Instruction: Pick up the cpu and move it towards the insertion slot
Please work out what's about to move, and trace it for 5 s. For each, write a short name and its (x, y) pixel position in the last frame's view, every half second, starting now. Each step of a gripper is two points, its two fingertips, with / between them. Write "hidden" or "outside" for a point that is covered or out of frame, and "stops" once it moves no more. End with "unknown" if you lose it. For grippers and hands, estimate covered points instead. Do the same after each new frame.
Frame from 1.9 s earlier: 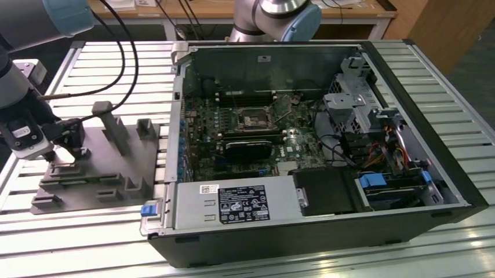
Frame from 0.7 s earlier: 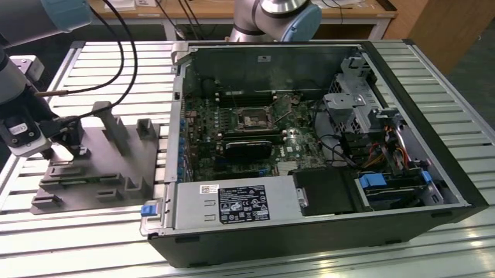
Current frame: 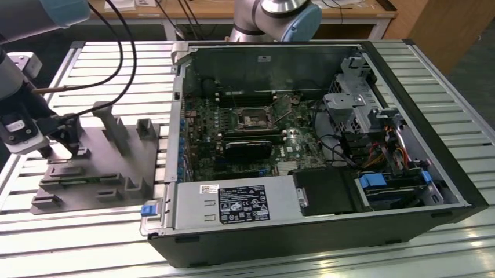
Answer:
silver square CPU: (60, 152) (59, 150) (58, 149) (57, 148) (57, 147) (56, 147) stops

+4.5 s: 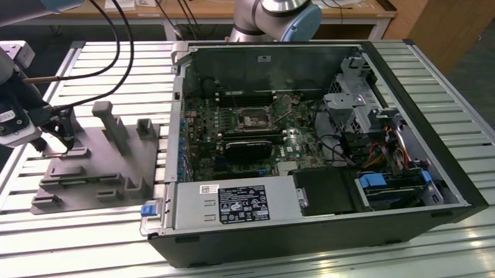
silver square CPU: (54, 145) (54, 144) (53, 143) (52, 142) (51, 141) (51, 141) (50, 140) (49, 139) (47, 138) stops
gripper: (70, 146)/(46, 147) (70, 145)/(45, 147) (69, 144)/(45, 146) (69, 143)/(44, 145) (68, 142)/(43, 144) (67, 141)/(42, 142) (66, 140)/(41, 142) (66, 140)/(41, 141) (65, 138)/(39, 140) (63, 137)/(38, 138) (62, 135)/(37, 137)

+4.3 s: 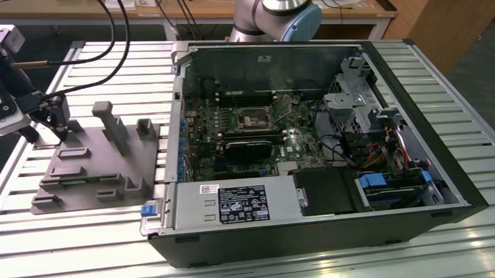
silver square CPU: (46, 137) (45, 135) (44, 134) (43, 133) (42, 131) (41, 130) (39, 128) (38, 127) (37, 126) stops
gripper: (64, 137)/(38, 139) (63, 136)/(37, 137) (61, 134)/(36, 136) (60, 132)/(34, 134) (59, 131)/(33, 133) (57, 130)/(31, 131) (56, 128)/(30, 130) (55, 126)/(28, 128) (53, 124)/(26, 126) stops

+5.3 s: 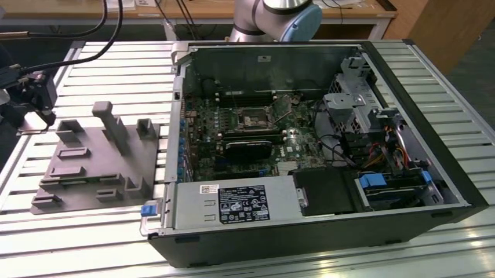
silver square CPU: (34, 123) (33, 121) (31, 120) (30, 119) (28, 116) (25, 114) (22, 111) (19, 107) (13, 101) (8, 95) (3, 88)
gripper: (51, 122)/(23, 123) (50, 120)/(22, 122) (49, 119)/(21, 120) (47, 118)/(19, 119) (46, 116)/(18, 118) (44, 114)/(16, 116) (42, 111)/(13, 112) (38, 106)/(8, 108) (34, 101)/(3, 102) (28, 94)/outside (22, 86)/outside

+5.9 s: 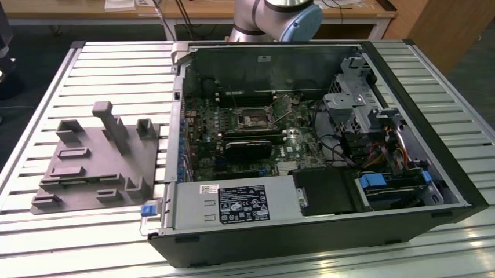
silver square CPU: (0, 76) hidden (0, 70) (1, 67) (4, 66) (8, 66) (8, 63) (6, 59) (5, 56) (8, 55) (14, 55)
gripper: (8, 70)/outside (5, 66)/outside (11, 66)/outside (18, 66)/outside (26, 66)/outside (32, 65)/outside (31, 64)/outside (27, 58)/outside (25, 55)/outside (29, 55)/outside (36, 55)/outside

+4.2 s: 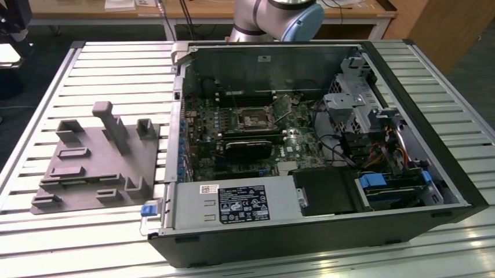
silver square CPU: (5, 55) (11, 55) (17, 55) (23, 55) (29, 55) (37, 55) (45, 54) (53, 54) (59, 54) (65, 54) (72, 54)
gripper: (26, 55)/outside (32, 55)/outside (38, 55)/(2, 55) (43, 55)/(8, 55) (49, 54)/(14, 55) (57, 54)/(22, 55) (65, 54)/(30, 55) (73, 54)/(39, 55) (80, 54)/(45, 55) (86, 54)/(52, 55) (93, 54)/(59, 54)

